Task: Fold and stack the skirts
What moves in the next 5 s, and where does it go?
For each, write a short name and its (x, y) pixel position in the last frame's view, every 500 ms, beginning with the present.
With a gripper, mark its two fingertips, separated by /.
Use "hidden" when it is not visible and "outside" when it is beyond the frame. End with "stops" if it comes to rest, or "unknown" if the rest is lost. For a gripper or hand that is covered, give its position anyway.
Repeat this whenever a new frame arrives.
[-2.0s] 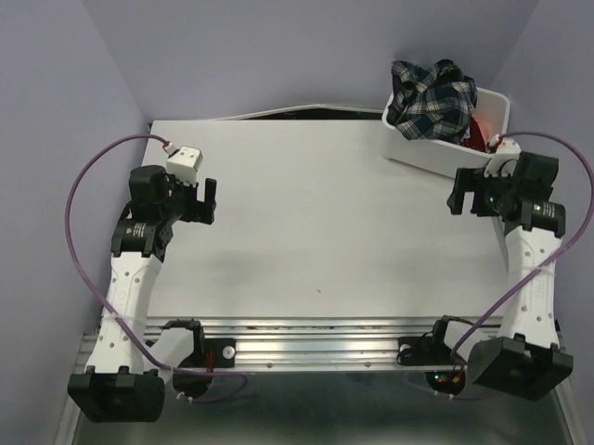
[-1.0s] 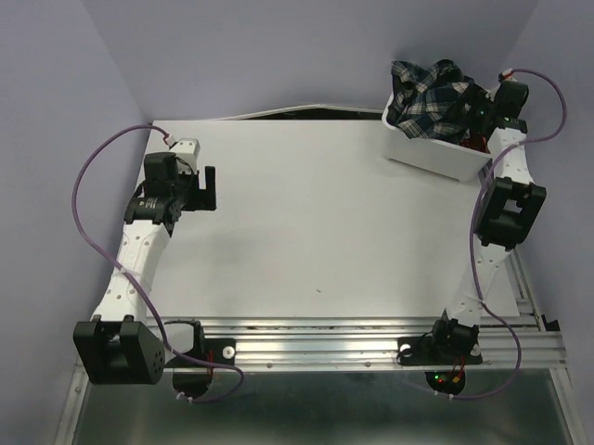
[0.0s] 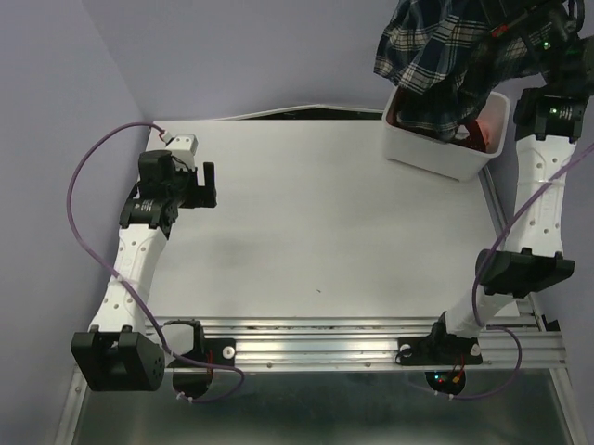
navy plaid skirt: (444, 56) (349, 194) (302, 213) (307, 219) (325, 233) (329, 240) (334, 247) (335, 248) (330, 229) (322, 233) (335, 254)
robot's left gripper: (183, 190)/(215, 192) (178, 182)/(211, 186) (173, 167)/(204, 169) (181, 165)/(209, 170) (244, 170)/(265, 185) (271, 186)/(284, 198) (276, 247)/(280, 257) (276, 236)/(287, 259) (235, 194)/(254, 213) (222, 185)/(239, 209) (264, 188)/(271, 211)
robot's right gripper: outside (345, 88)/(345, 88) (284, 111)/(284, 111) (349, 256)/(349, 256) (363, 270)/(369, 242) (356, 218)/(371, 209) (356, 226)/(368, 215) (361, 244)/(369, 224) (342, 177)/(342, 177) (381, 243)/(381, 243) (402, 269)/(402, 269)

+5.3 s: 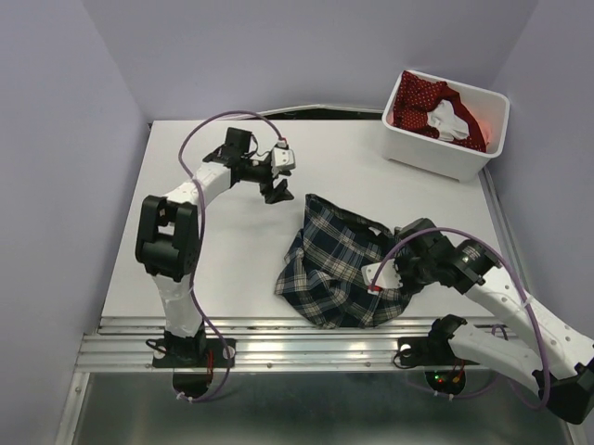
navy plaid skirt: (343, 267) (343, 267) (345, 267) (321, 205) (294, 164) (301, 189) (318, 223) (321, 230) stops
robot's left gripper: (292, 175)/(295, 197) (318, 186)/(311, 208) (321, 202)/(316, 212) (281, 167)/(281, 168) (219, 104)/(220, 105) (248, 225)/(249, 226) (255, 234)/(259, 246) (237, 222)/(246, 244) (242, 230)/(248, 253) (255, 231)/(259, 252) (261, 242)/(262, 248)
robot's right gripper: (404, 270)/(404, 270) (405, 270)/(405, 270) (407, 269)/(407, 269) (397, 232)/(397, 232) (394, 101)/(394, 101) (392, 218)/(392, 218) (389, 243)/(392, 226) (390, 253)/(397, 229) (389, 260)/(396, 236) (401, 245)/(413, 222) (396, 244)/(403, 222)

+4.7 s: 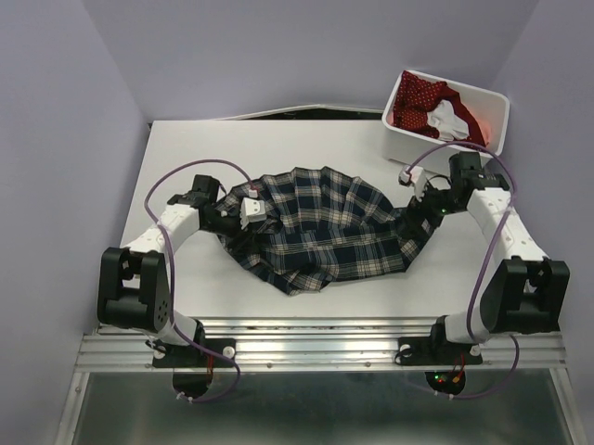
navy plaid skirt: (321, 230) (321, 230) (321, 230) (316, 205) (306, 142) (306, 156) (338, 167) (286, 139) (294, 179) (296, 229) (296, 257)
robot's left gripper: (259, 237)/(261, 249) (261, 242)/(262, 247) (261, 242)/(262, 245) (259, 221)/(260, 223) (236, 71)/(239, 74) (211, 99)/(214, 101) (283, 133)/(285, 136) (208, 93)/(211, 94) (201, 107)/(205, 108) (189, 174)/(193, 176) (208, 179)/(211, 181)
robot's right gripper: (402, 236)/(414, 212) (391, 242)/(397, 223) (383, 229)/(386, 222) (389, 210)/(389, 210) (404, 64)/(404, 64) (388, 77)/(388, 77) (351, 92)/(351, 92) (384, 64)/(384, 64) (380, 73)/(380, 73) (404, 139)/(404, 139) (370, 147)/(370, 147)

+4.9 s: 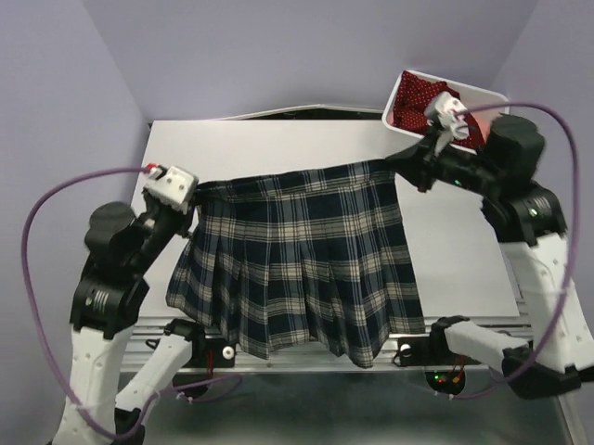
navy plaid skirt: (297, 261) (293, 244) (290, 233) (285, 234) stops
robot's left gripper: (197, 187)/(201, 188) (209, 166)/(232, 173) (211, 179)/(228, 183) (232, 223)/(234, 223) (242, 195)/(255, 201) (317, 252)/(320, 261) (356, 272)/(357, 277) (331, 272)/(333, 289) (259, 214)/(269, 225) (240, 236)/(250, 245) (287, 213)/(297, 231)
robot's right gripper: (386, 153)/(386, 153) (347, 156)/(371, 143) (355, 176)/(368, 165) (366, 238)/(372, 232) (352, 228)/(358, 222) (350, 251)/(355, 248) (349, 262)/(353, 260) (355, 236)/(360, 234) (336, 231)/(340, 227) (346, 264)/(349, 262) (340, 251)/(344, 249)

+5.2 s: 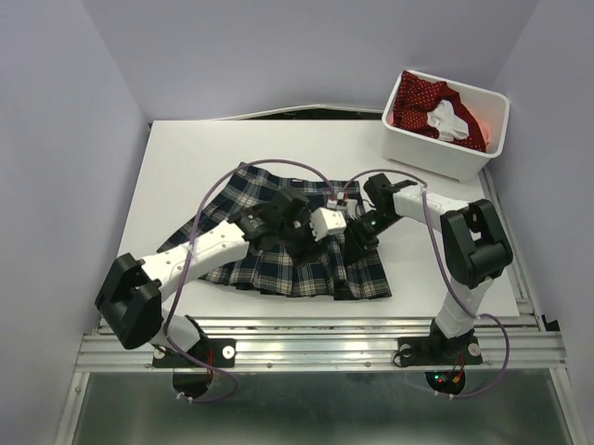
robot's left gripper: (309, 238)/(317, 260) (327, 264)/(328, 290) (325, 271)/(325, 289) (316, 275)/(316, 289) (299, 248)/(299, 248) (309, 260)/(310, 266) (319, 263)/(321, 280) (302, 253)/(306, 261) (305, 257)/(309, 266) (303, 262)/(306, 270) (316, 281)/(319, 289)
robot's right gripper: (343, 265)/(347, 263) (343, 276)/(348, 275) (343, 276)/(347, 275) (343, 276)/(347, 276) (343, 277)/(347, 276) (339, 270)/(344, 269) (341, 262)/(347, 261) (340, 261)/(346, 261) (328, 246)/(332, 246) (318, 289)/(323, 290) (324, 249)/(330, 252)

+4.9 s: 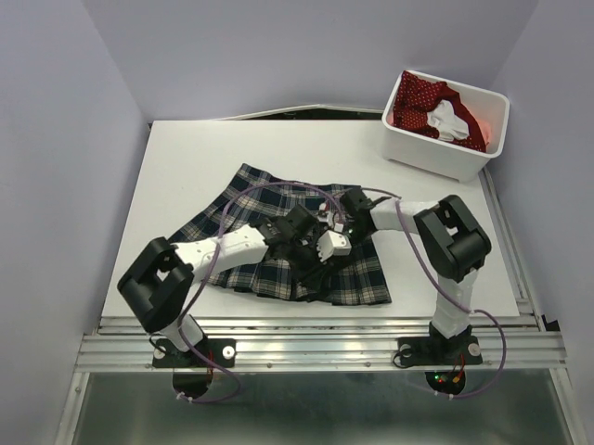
navy plaid skirt: (284, 241) (284, 242) (288, 243) (300, 248) (305, 261) (307, 270) (310, 279) (309, 276) (309, 277) (307, 269) (301, 239)
robot's left gripper: (317, 280)/(319, 287) (290, 228)/(297, 239) (240, 245)/(248, 250) (291, 181)/(298, 187) (278, 203)/(287, 210) (275, 231)/(281, 238) (280, 234)/(286, 245) (272, 157)/(282, 175) (266, 175)/(274, 191) (266, 191)/(266, 191) (255, 141)/(255, 141)
robot's right gripper: (316, 272)/(322, 274) (345, 210)/(351, 208) (352, 242)/(357, 237) (336, 284)/(341, 280) (340, 210)/(345, 207) (342, 230)/(348, 226) (342, 227)/(353, 213) (357, 196)/(369, 183) (362, 206)/(369, 196) (363, 204)/(363, 204) (358, 162)/(358, 162)

